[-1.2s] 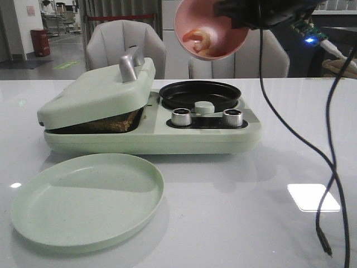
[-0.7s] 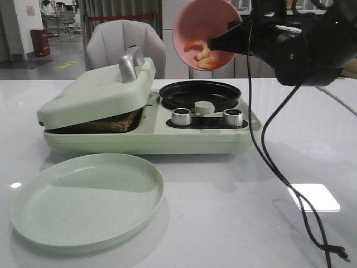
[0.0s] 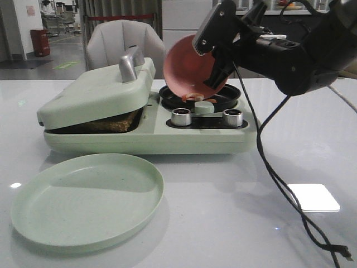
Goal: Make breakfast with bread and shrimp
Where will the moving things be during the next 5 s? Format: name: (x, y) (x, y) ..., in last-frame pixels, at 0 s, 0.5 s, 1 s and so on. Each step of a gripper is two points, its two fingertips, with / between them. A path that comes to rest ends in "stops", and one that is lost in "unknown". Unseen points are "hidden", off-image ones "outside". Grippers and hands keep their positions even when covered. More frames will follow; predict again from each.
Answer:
pink bowl: (196, 68) (222, 25) (232, 4) (290, 41) (308, 116) (311, 146) (311, 150) stops
robot's right gripper: (207, 40)/(212, 32) (245, 14)/(254, 12) outside (317, 31)/(327, 32) (339, 124)/(350, 126) (335, 144)/outside (350, 60)/outside outside outside outside outside

